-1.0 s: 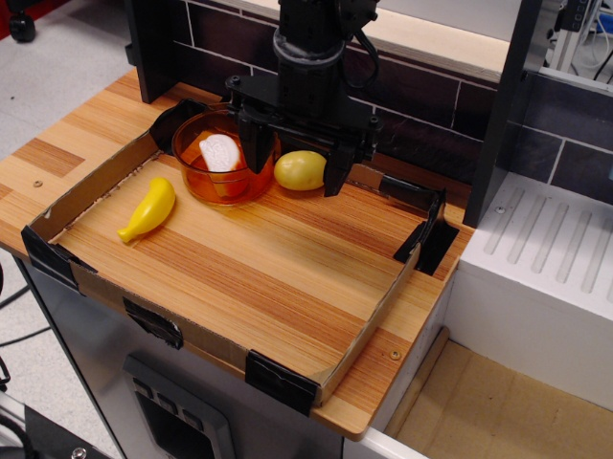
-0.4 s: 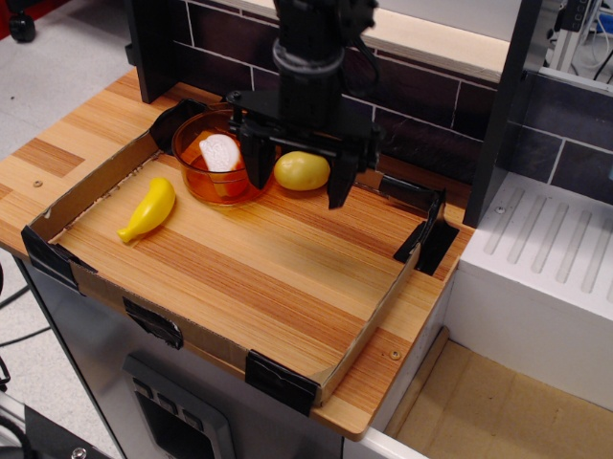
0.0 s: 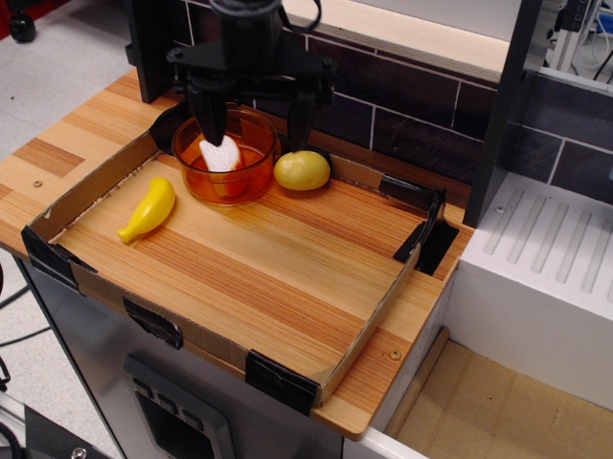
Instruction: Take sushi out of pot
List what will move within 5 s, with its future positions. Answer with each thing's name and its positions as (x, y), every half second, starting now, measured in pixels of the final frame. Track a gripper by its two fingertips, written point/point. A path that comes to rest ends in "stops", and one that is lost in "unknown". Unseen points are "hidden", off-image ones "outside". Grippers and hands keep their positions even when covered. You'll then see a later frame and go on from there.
salmon sushi piece: (223, 164) (223, 164) (223, 164) (223, 164) (221, 164) (221, 161) (221, 158) (242, 143) (274, 185) (288, 240) (303, 296)
black robot gripper: (216, 145)/(298, 150) (172, 102)/(253, 88) (178, 121)/(251, 110) (183, 140)/(252, 124) (188, 163)/(256, 146) (192, 163)/(251, 152) (196, 164)/(247, 158) (213, 153)/(270, 145) (241, 188)/(307, 187) (259, 240)/(320, 249) (277, 291)/(333, 311)

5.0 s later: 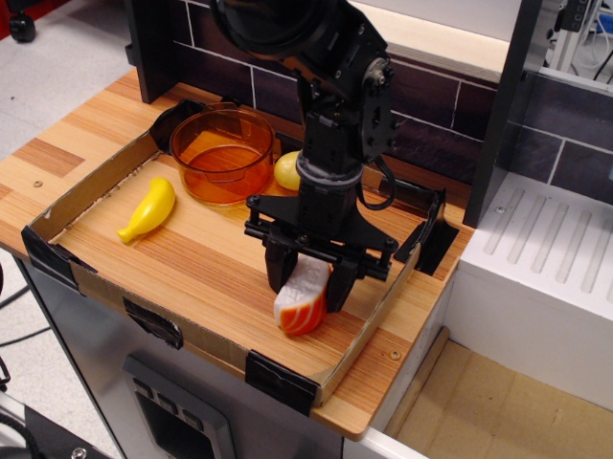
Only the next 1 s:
black robot gripper: (277, 291)/(333, 311) (267, 279)/(344, 303) (259, 180)/(343, 192)

